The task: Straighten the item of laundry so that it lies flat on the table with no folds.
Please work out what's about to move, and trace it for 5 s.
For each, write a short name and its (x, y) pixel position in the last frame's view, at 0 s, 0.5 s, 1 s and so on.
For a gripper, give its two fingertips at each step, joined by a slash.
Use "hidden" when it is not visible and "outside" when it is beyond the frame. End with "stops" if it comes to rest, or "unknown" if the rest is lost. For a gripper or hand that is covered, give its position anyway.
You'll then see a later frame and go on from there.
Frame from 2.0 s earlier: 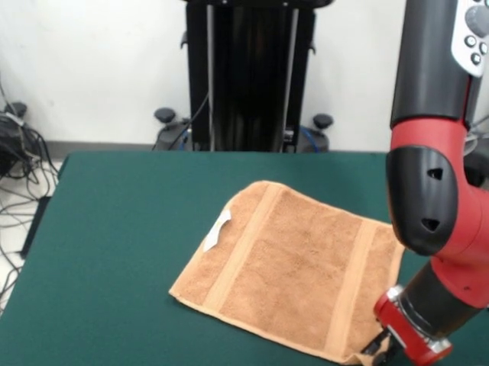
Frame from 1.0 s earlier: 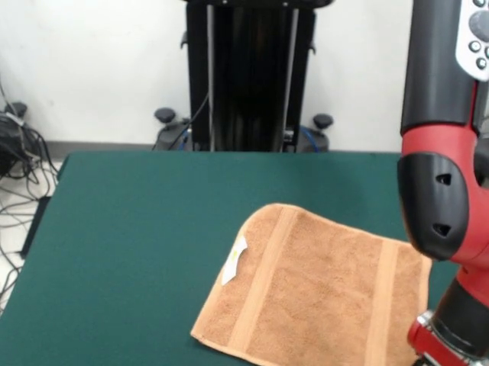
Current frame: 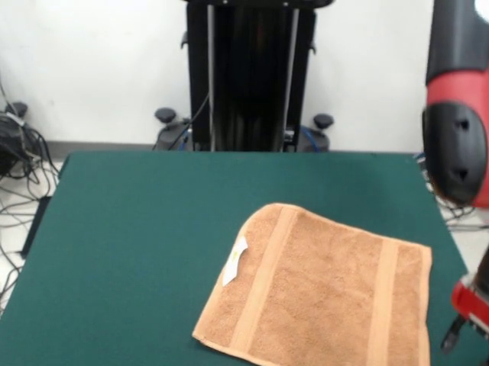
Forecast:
gripper: outside/(452, 355) (452, 339)/(424, 316) (419, 335)/(391, 313) (395, 332)/(369, 311) (366, 310)/(343, 290) (352, 283)/(330, 265) (336, 279)/(314, 262) (325, 278)/(304, 261) (317, 291)/(295, 275) (310, 301)/(288, 286) (308, 281)/(287, 267)

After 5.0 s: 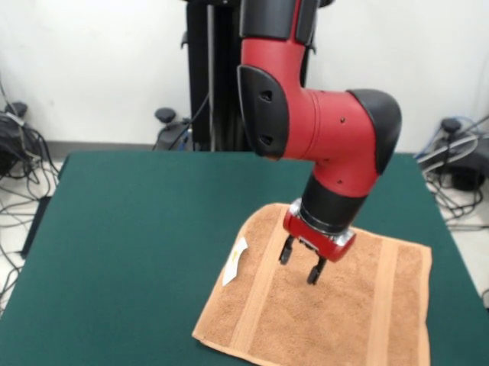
gripper: (308, 281)/(287, 267) (313, 278)/(291, 264) (331, 282)/(310, 268) (331, 275)/(325, 271) (328, 273)/(328, 273) (329, 275)/(329, 275) (341, 279)/(320, 267) (350, 281)/(328, 269) (357, 284)/(336, 272) (359, 271)/(338, 259) (355, 249)/(334, 238)

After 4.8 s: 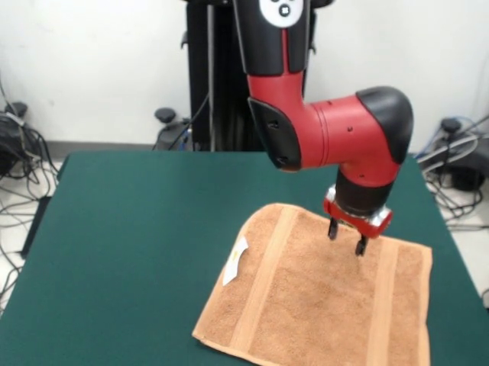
orange towel: (322, 304) (322, 304) (322, 304) (322, 304) (320, 303) (318, 303) (317, 303) (315, 300) (307, 292) (302, 285) (301, 282)
gripper: (357, 254)/(337, 242) (341, 247)/(320, 237) (328, 245)/(307, 235) (322, 250)/(302, 239) (319, 250)/(313, 247) (316, 251)/(316, 251) (316, 250)/(316, 250) (311, 248)/(311, 248) (296, 240)/(296, 240) (288, 233)/(288, 233) (286, 227)/(286, 227)

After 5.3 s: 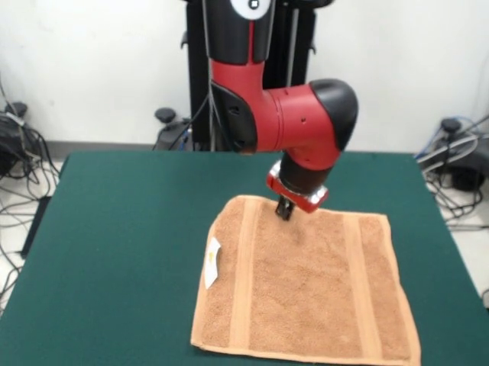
gripper: (284, 221)/(284, 221) (267, 196)/(267, 196) (250, 192)/(250, 192) (256, 197)/(253, 195) (256, 202)/(238, 192) (254, 201)/(235, 191) (251, 202)/(231, 191) (240, 193)/(220, 181) (247, 170)/(230, 158) (248, 166)/(231, 155) (262, 183)/(243, 174)

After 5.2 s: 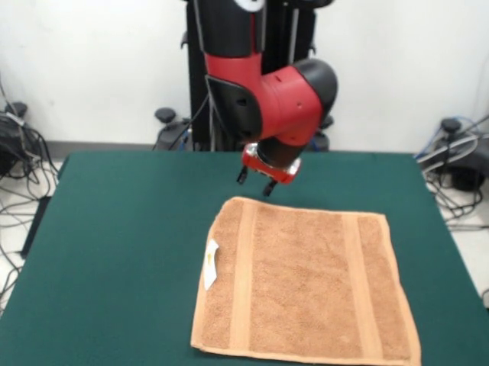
gripper: (262, 195)/(243, 188) (249, 198)/(230, 192) (229, 194)/(211, 195) (228, 204)/(211, 207) (234, 195)/(215, 196) (243, 194)/(224, 195) (276, 193)/(259, 196) (309, 200)/(299, 206) (322, 222)/(313, 230) (315, 226)/(305, 233) (292, 220)/(279, 226)

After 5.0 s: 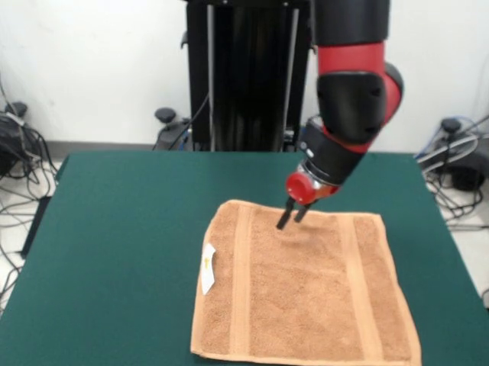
gripper: (294, 221)/(282, 227) (280, 221)/(267, 226) (282, 221)/(270, 227) (284, 221)/(273, 228) (278, 199)/(266, 206) (264, 192)/(254, 199) (275, 219)/(278, 228) (279, 225)/(281, 233) (278, 225)/(279, 232) (278, 222)/(280, 229) (274, 204)/(275, 209)

